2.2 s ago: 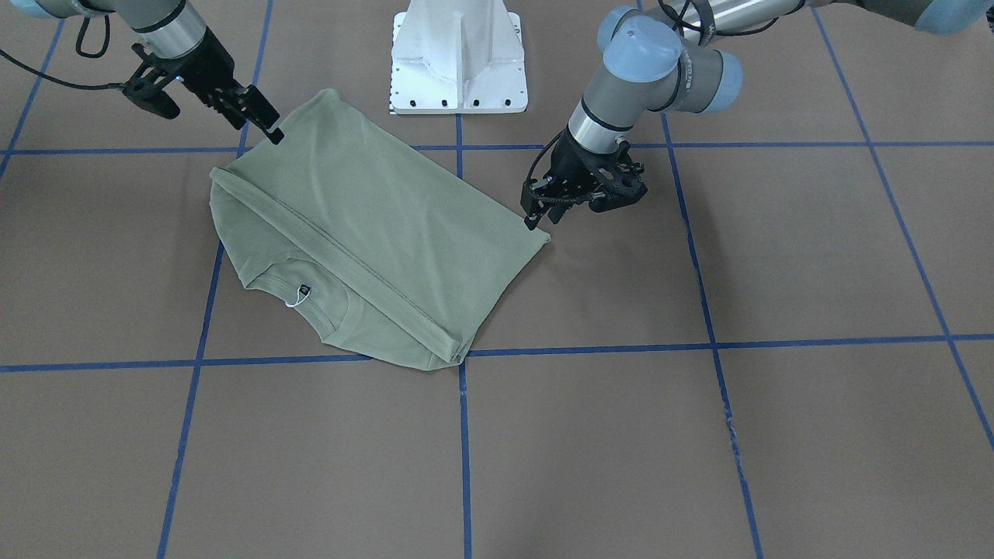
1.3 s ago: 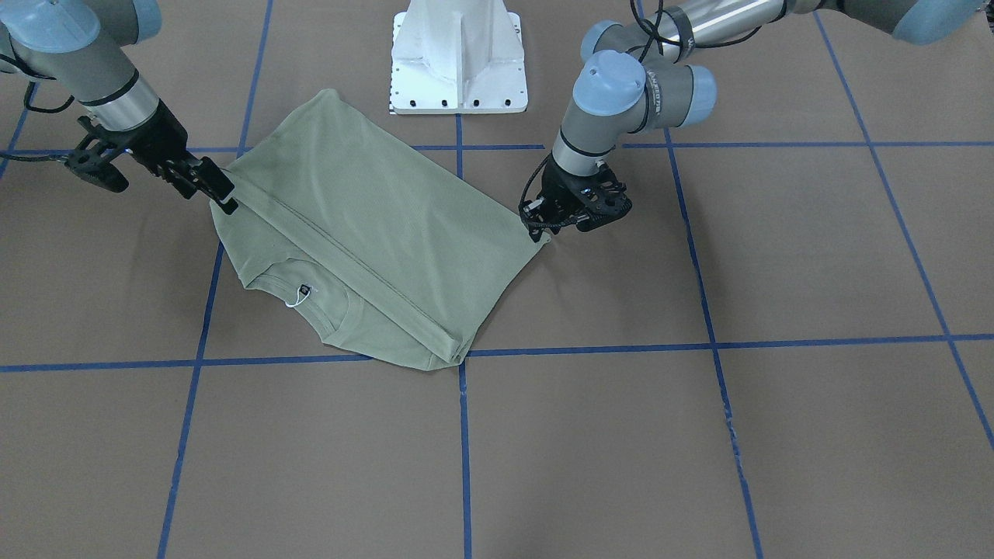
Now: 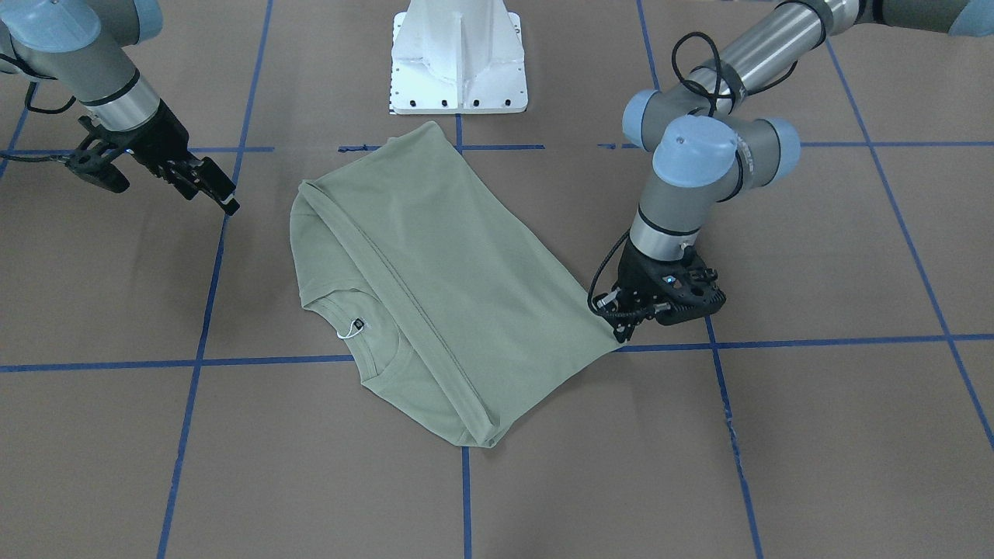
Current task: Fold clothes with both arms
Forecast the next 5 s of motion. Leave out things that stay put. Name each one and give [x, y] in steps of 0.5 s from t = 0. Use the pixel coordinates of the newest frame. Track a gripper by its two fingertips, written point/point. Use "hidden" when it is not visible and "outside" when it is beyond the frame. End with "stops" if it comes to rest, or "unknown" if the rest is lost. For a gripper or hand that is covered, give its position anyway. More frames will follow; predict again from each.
green T-shirt: [444, 287] [454, 311] [465, 335] [471, 349] stops
robot's left gripper: [619, 341]/[618, 341] [602, 472]/[601, 472] [595, 500]/[590, 502] [598, 451]/[574, 456] [613, 408]/[590, 411] [621, 399]/[598, 401] [623, 397]/[599, 400] [623, 397]/[599, 399] [618, 394]/[594, 397] [616, 389]/[591, 391] [620, 380]/[596, 382]
robot's right gripper: [234, 209]/[196, 194] [239, 209]/[200, 195] [254, 209]/[216, 196] [328, 212]/[282, 202] [415, 199]/[362, 202] [419, 195]/[369, 208] [420, 200]/[373, 216] [401, 207]/[354, 224] [341, 200]/[291, 217] [376, 206]/[326, 223] [418, 232]/[369, 249]

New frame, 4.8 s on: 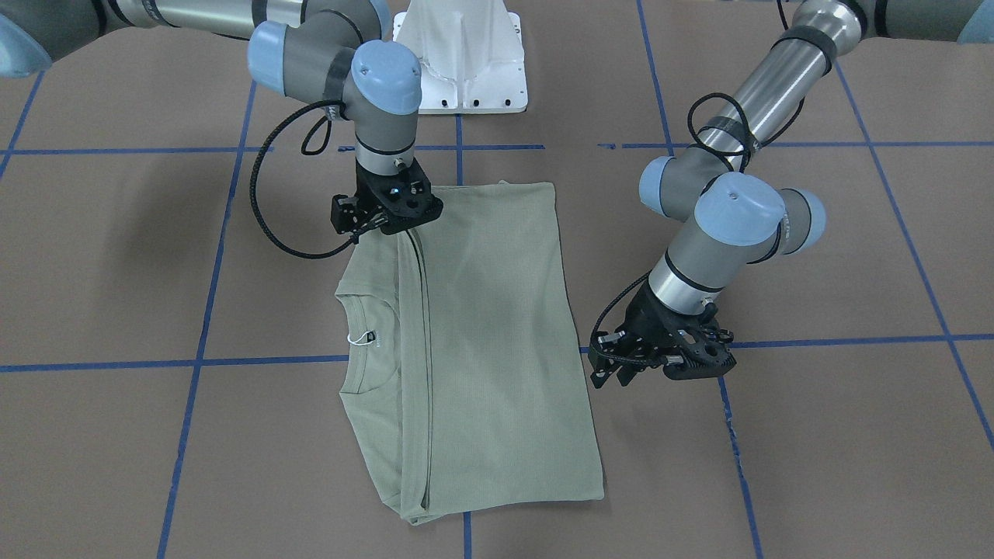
robot's right gripper: [405, 220]/[355, 237] [416, 238]/[368, 254] [375, 245]/[324, 261] [346, 232]/[293, 249] [399, 270]/[345, 285] [404, 324]/[350, 338] [354, 370]/[294, 386] [385, 344]/[324, 354] [416, 260]/[361, 255] [412, 234]/[371, 214] [400, 221]/[368, 198]

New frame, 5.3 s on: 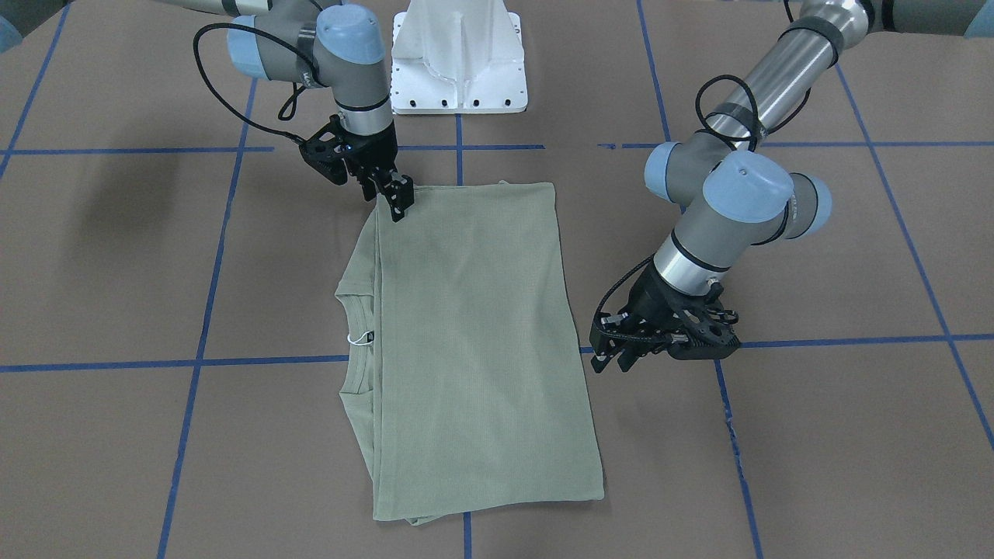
green T-shirt: [471, 349] [471, 349] [468, 345] [459, 329] [452, 317] [452, 317] [452, 317] [452, 317] [452, 317] [452, 316] [449, 300]
robot's left gripper: [619, 368]/[595, 369] [620, 368]/[596, 368] [624, 362]/[600, 363] [594, 288]/[573, 290] [546, 193]/[530, 196] [537, 169]/[520, 173] [541, 165]/[524, 170] [541, 165]/[525, 170] [537, 167]/[529, 169] [530, 161]/[530, 161] [535, 126]/[534, 126]
robot's right gripper: [399, 217]/[372, 196] [391, 213]/[377, 202] [387, 203]/[386, 202] [383, 180]/[381, 179] [373, 165]/[371, 164] [374, 164]/[372, 163] [375, 164]/[373, 162] [375, 163]/[373, 162] [375, 163]/[374, 162] [376, 162]/[374, 161] [383, 136]/[381, 135]

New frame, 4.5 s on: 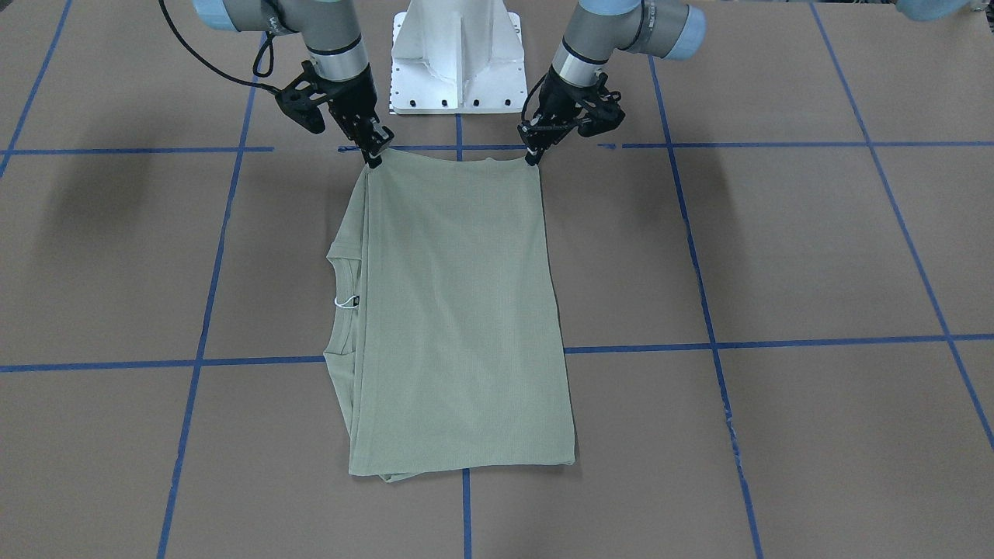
green T-shirt: [452, 317] [450, 301] [447, 286] [446, 284] [446, 302] [447, 321] [446, 331] stops
robot's left gripper: [530, 162]/[530, 162] [535, 129]/[534, 129] [526, 95]/[526, 95] [544, 196]/[544, 197] [564, 279]/[564, 279] [557, 322]/[556, 322] [576, 388]/[573, 389] [614, 400]/[571, 414] [646, 372]/[597, 377] [666, 361]/[618, 364] [666, 360]/[618, 362]
robot's right gripper: [376, 163]/[374, 161] [382, 139]/[381, 138] [369, 122]/[367, 121] [365, 204]/[363, 203] [358, 275]/[356, 273] [361, 311]/[359, 310] [353, 372]/[348, 370] [317, 422]/[269, 412] [356, 373]/[310, 361] [404, 324]/[398, 322] [401, 350]/[401, 350]

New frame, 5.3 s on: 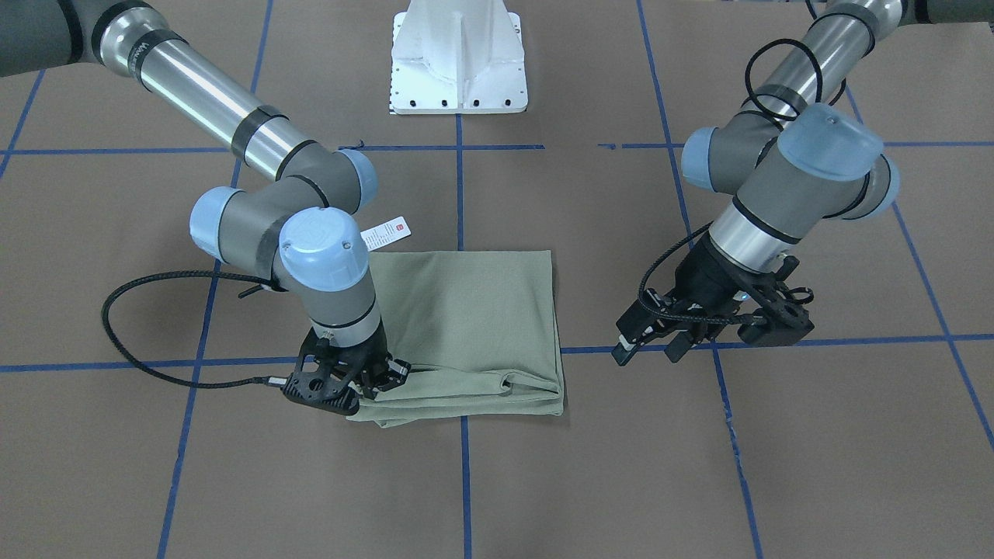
robot's left gripper: [667, 360]/[618, 362] [677, 358]/[629, 360] [757, 346]/[703, 336] [903, 343]/[838, 326] outside/[966, 275] outside/[974, 245] outside/[975, 232] outside/[972, 213] outside/[972, 215] outside/[970, 209] outside/[969, 205]
robot's right gripper: [373, 391]/[373, 391] [350, 419]/[350, 419] [197, 388]/[197, 388] outside outside outside outside outside outside outside outside

